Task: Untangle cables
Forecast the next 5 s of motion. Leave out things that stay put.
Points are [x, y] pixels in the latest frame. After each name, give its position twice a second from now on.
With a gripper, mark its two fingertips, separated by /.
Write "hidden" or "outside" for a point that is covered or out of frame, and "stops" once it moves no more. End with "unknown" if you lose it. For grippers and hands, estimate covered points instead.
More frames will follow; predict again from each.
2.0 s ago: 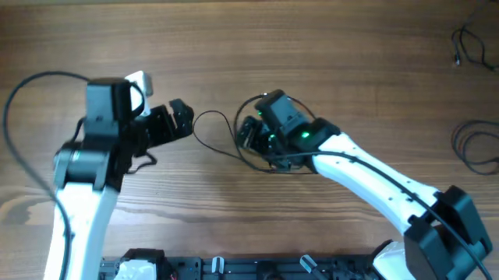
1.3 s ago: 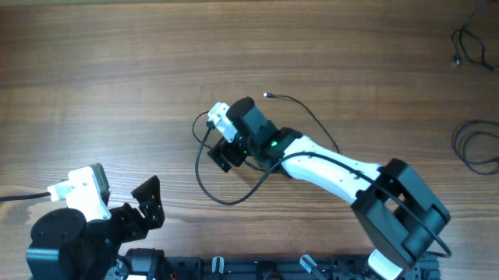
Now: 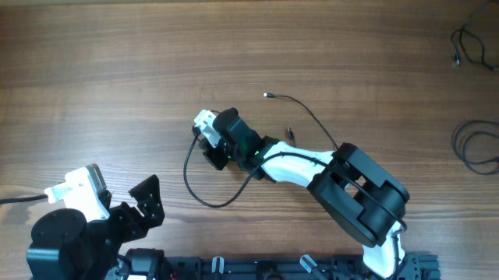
thin black USB cable: [269, 138] [271, 118] [320, 142] [317, 142] [314, 142] [310, 138] [304, 123] [357, 72] [405, 39] [403, 44] [398, 51]
robot's right gripper: [201, 144]/[201, 143] [236, 79]/[236, 79] [317, 83]/[320, 85] [301, 114]/[334, 121] [289, 117]/[323, 126] [295, 129]/[312, 134] [305, 123]/[305, 123] [357, 31]/[357, 31] [413, 15]/[413, 14] [383, 59]/[395, 53] [377, 59]/[414, 53]

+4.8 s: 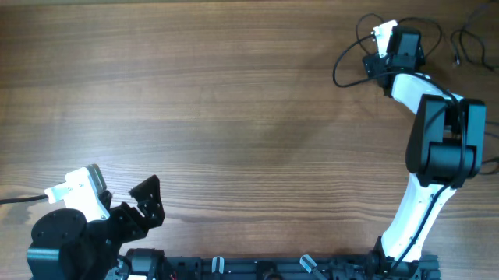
robot's right gripper: [376, 61]/[411, 50] [400, 25]/[443, 35] [386, 53]/[426, 69] [403, 114]/[454, 122] [401, 176]/[453, 180] [400, 179]/[439, 193] [405, 182]/[440, 201] [415, 180]/[450, 202] [419, 167]/[453, 190] [403, 151]/[432, 169] [392, 140]/[424, 153]

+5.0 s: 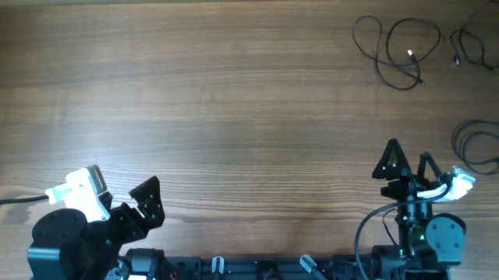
robot's left gripper: [112, 193]/[156, 179] [112, 193]/[156, 179] [112, 193]/[156, 179] [112, 193]/[156, 179] [112, 193]/[156, 179] [112, 193]/[156, 179] [112, 193]/[156, 179] [112, 193]/[156, 179] [101, 221]/[145, 210] [106, 202]/[148, 194] [120, 162]/[162, 158]
robot's right gripper: [392, 140]/[424, 153] [383, 136]/[415, 148] [380, 138]/[420, 146] [377, 140]/[422, 145] [372, 141]/[418, 143] stops

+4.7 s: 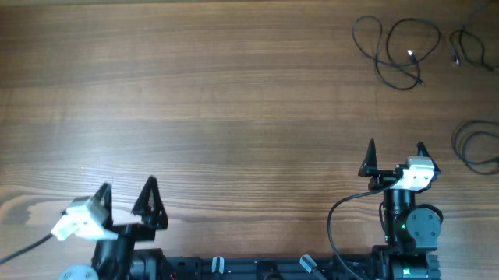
robot's left gripper: [109, 183]/[152, 176] [126, 151]/[167, 149] [141, 146]/[181, 150] stops

